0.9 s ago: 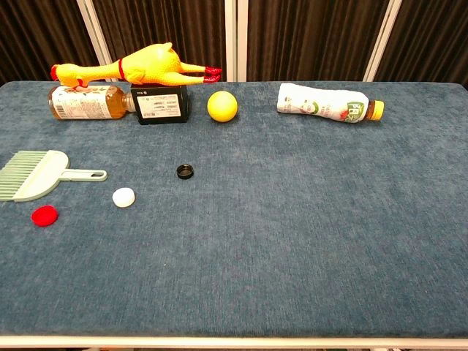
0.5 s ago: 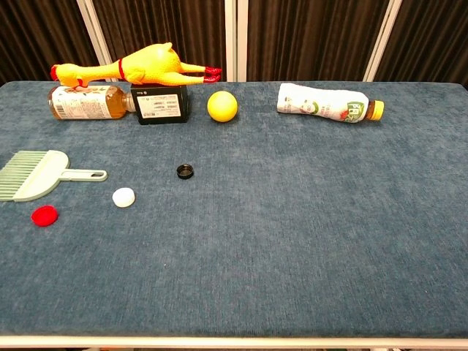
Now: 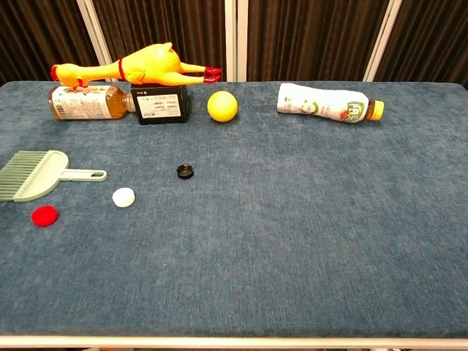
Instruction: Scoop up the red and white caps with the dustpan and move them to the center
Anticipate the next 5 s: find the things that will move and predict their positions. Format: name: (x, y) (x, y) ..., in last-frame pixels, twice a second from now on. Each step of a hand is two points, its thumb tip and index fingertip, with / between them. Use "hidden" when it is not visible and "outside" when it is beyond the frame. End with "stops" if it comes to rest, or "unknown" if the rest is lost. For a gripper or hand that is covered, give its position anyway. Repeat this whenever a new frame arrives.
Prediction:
pale green hand brush: (41, 175) (41, 175) (41, 175) (41, 175) (41, 175) (41, 176) (27, 156) (14, 150) (19, 180) (48, 189) (110, 171)
red bottle cap: (45, 216) (45, 216) (45, 216) (45, 216) (45, 216) (45, 216) (45, 216) (45, 216) (45, 216) (54, 214) (109, 205)
five-fingered robot hand: outside (61, 134)/(68, 103) (72, 164)/(76, 143) (75, 177)/(74, 159) (76, 184)/(74, 170) (76, 181)/(73, 166) (59, 142)/(52, 128) (33, 124)/(25, 115) (39, 152)/(29, 141) (63, 154)/(56, 147) (130, 138)/(120, 132)

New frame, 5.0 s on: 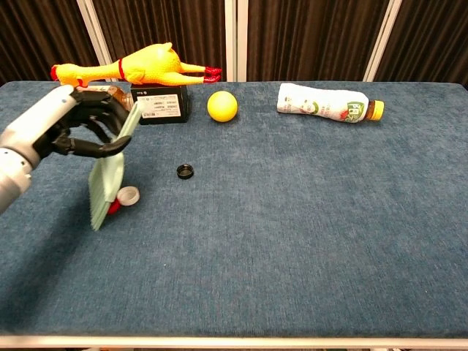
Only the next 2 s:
pale green hand brush: (110, 171) (167, 157) (198, 142) (131, 121) (89, 166)
red bottle cap: (109, 205) (164, 196) (191, 188) (197, 186) (197, 186)
white bottle cap: (128, 196) hidden (192, 173) stops
black bottle cap: (185, 172) (185, 172) hidden (202, 163) (202, 163)
five-fingered robot hand: (130, 138)/(120, 132) (189, 125)/(177, 121) (222, 109)/(209, 106) (161, 98)/(151, 88) (122, 155)/(122, 140)

